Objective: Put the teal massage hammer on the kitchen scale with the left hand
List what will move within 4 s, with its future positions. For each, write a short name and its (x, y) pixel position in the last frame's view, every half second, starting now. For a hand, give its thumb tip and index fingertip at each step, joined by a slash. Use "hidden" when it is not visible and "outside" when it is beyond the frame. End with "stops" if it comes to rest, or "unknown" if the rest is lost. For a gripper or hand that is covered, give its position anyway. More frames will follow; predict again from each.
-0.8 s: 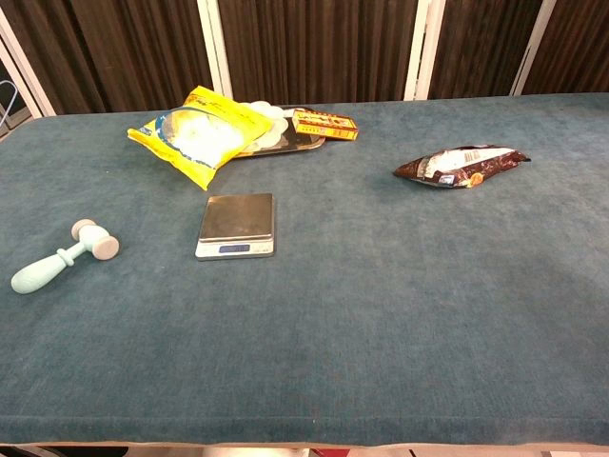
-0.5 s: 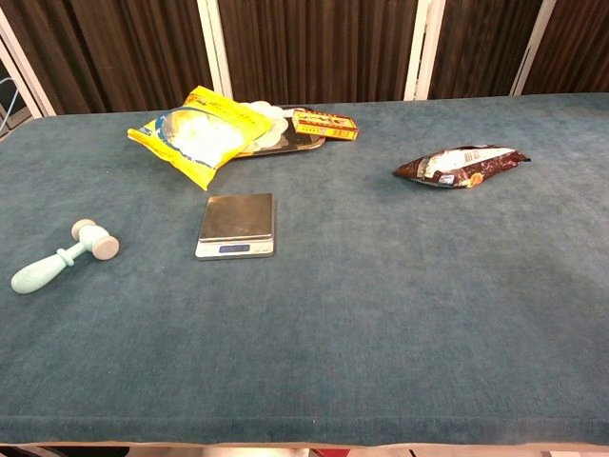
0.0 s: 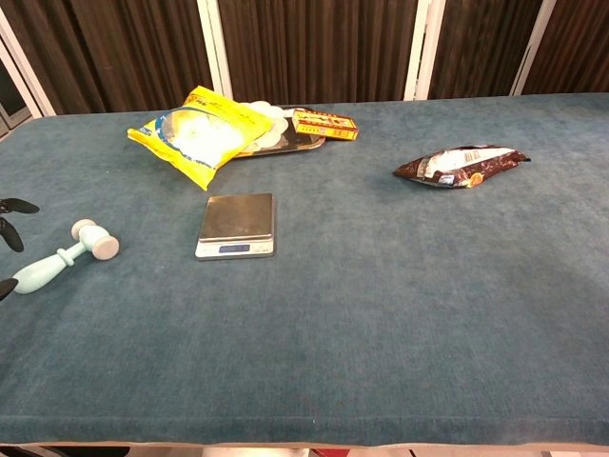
teal massage hammer: (67, 255) (66, 255) (63, 255) (56, 226) (144, 193) (206, 181) (227, 195) (237, 200) (236, 205)
left robot hand: (17, 281)/(38, 209) (37, 288)/(56, 231) (41, 288)/(49, 253) (40, 261)/(41, 228) (128, 227)/(128, 194) (189, 214)/(189, 181) (208, 223)/(211, 188) (218, 224)/(222, 180) (217, 227)/(226, 171)

